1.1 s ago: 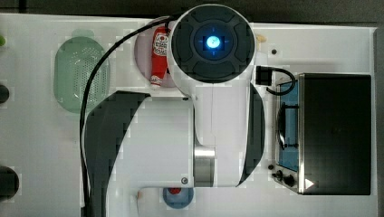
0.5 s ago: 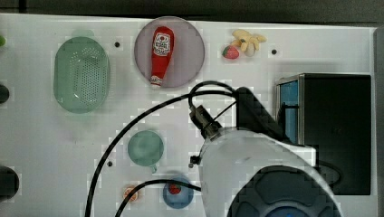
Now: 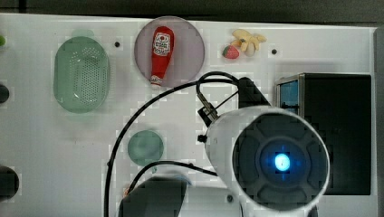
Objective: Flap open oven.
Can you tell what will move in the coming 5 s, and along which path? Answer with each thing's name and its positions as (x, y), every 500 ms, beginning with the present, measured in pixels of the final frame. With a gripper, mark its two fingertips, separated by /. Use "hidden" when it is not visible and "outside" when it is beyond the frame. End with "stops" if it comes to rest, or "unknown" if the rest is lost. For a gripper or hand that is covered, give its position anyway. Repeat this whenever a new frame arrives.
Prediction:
blue oven door with black handle: (289, 125) (289, 125) (289, 125) (289, 125) (289, 125) (289, 125) (289, 125) (283, 125) (267, 124) (257, 124) (255, 123)
gripper: (228, 144)/(216, 128) (236, 149)/(226, 139) (280, 138)/(270, 132) (308, 135)/(296, 133) (306, 131)/(296, 129) (298, 130)/(288, 129) (298, 128)/(288, 128) (282, 125)/(271, 125) (252, 123)/(244, 124) (236, 128)/(229, 129) (232, 127)/(225, 127)

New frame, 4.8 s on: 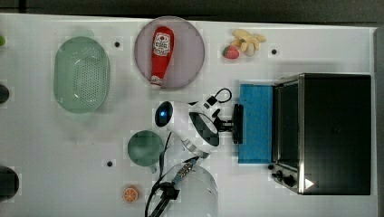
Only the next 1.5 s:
gripper: (234, 129)/(226, 129) (222, 117)/(215, 115) (208, 109)/(200, 102) (225, 119)/(215, 108)

